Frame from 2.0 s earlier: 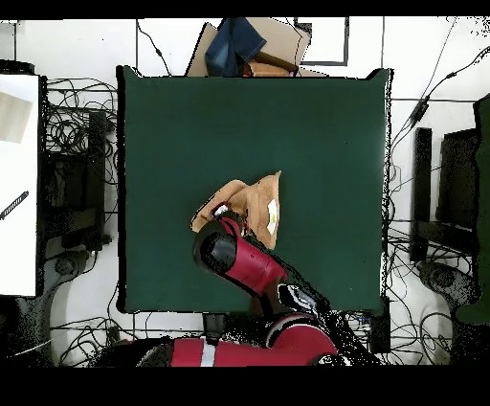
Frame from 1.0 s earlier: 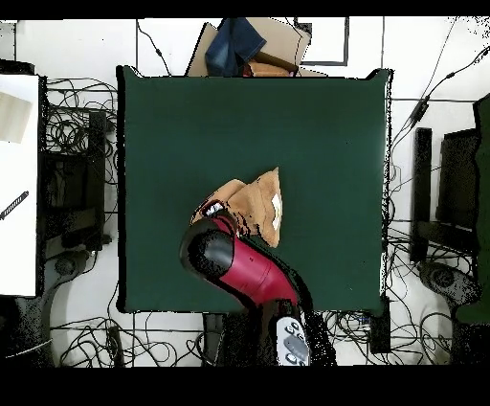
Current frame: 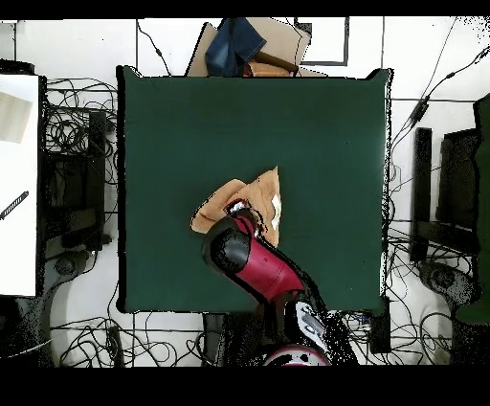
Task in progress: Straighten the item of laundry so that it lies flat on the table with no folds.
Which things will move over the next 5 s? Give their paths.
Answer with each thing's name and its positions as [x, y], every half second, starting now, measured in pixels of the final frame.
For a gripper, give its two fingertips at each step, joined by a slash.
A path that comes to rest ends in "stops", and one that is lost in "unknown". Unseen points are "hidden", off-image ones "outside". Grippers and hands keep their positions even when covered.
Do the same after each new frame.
gripper: [247, 202]/[256, 214] [253, 203]/[262, 215] [280, 199]/[288, 212] [289, 194]/[297, 206] [276, 190]/[285, 202] [260, 190]/[270, 202] [263, 193]/[272, 205] [252, 194]/[262, 205] [241, 191]/[252, 202] [246, 191]/[257, 202] [246, 195]/[256, 206]

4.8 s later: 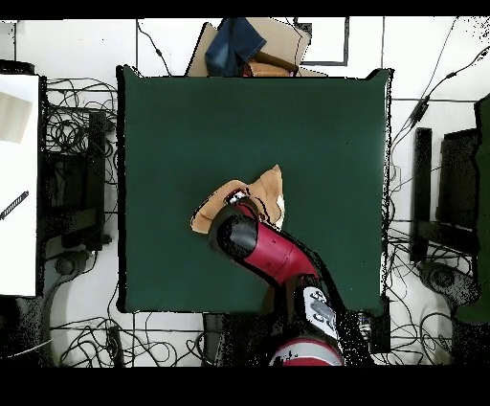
gripper: [246, 194]/[256, 205] [240, 194]/[250, 205] [237, 190]/[248, 201] [241, 190]/[252, 201] [238, 190]/[248, 202] [233, 191]/[244, 202] [233, 191]/[243, 202] [220, 190]/[230, 201] [222, 188]/[232, 199] [222, 188]/[232, 199] [217, 188]/[227, 199]

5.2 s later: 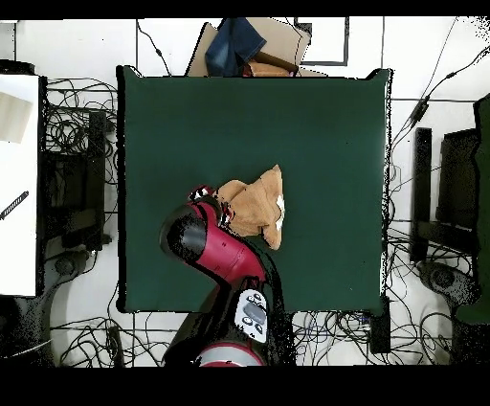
gripper: [217, 188]/[227, 199] [212, 188]/[223, 200] [207, 189]/[217, 200] [208, 189]/[218, 200] [210, 191]/[220, 202] [210, 195]/[220, 206] [205, 197]/[215, 208] [204, 197]/[213, 208] [212, 195]/[221, 207] [216, 195]/[225, 207] [203, 198]/[212, 209]

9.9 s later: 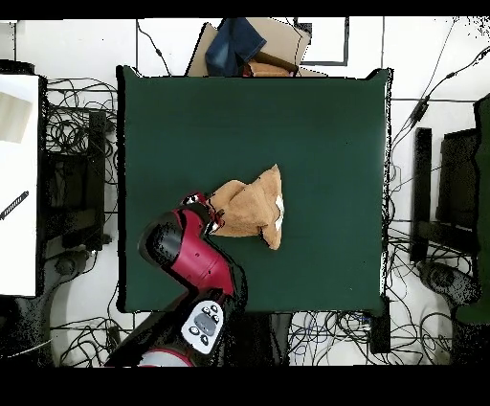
gripper: [214, 194]/[223, 206] [212, 195]/[221, 206] [206, 195]/[216, 207] [207, 195]/[216, 206] [208, 194]/[217, 206] [210, 195]/[218, 207] [198, 191]/[206, 203] [194, 186]/[201, 198] [202, 182]/[209, 194] [204, 179]/[212, 192] [200, 178]/[208, 190]

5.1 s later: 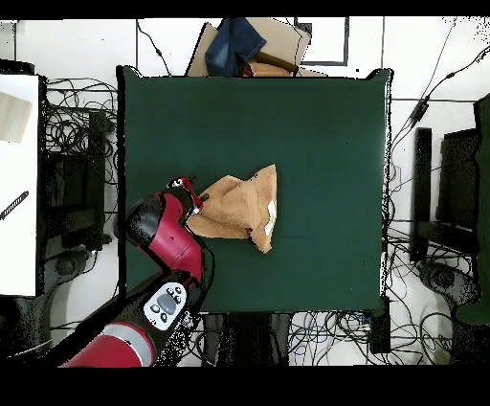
gripper: [200, 178]/[207, 190] [210, 173]/[219, 185] [236, 167]/[246, 178] [226, 164]/[236, 175] [214, 164]/[224, 175] [233, 164]/[243, 174] [237, 169]/[247, 179] [227, 176]/[238, 186] [227, 176]/[238, 186] [232, 181]/[232, 181] [231, 181]/[231, 181]

